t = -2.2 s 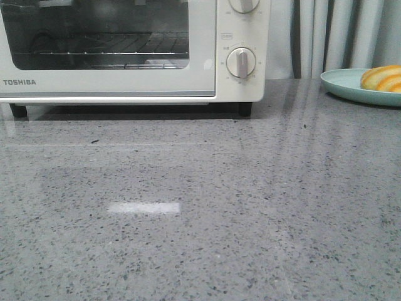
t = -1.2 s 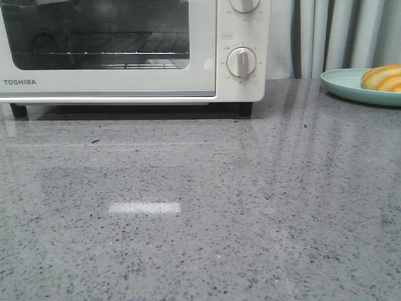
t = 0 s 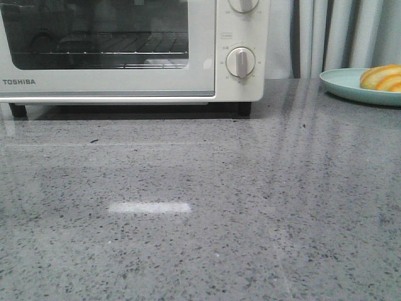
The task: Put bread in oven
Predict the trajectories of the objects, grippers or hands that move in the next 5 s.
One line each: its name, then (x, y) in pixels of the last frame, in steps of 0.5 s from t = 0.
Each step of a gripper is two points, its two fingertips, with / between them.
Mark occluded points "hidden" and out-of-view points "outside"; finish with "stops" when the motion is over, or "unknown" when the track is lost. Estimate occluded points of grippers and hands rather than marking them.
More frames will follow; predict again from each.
toaster oven door: (107, 47) (107, 47) (107, 47) (108, 49) (108, 67) (107, 129) stops
left gripper: outside outside outside outside (38, 40)/(39, 58) (23, 107)/(13, 126) outside outside outside outside outside

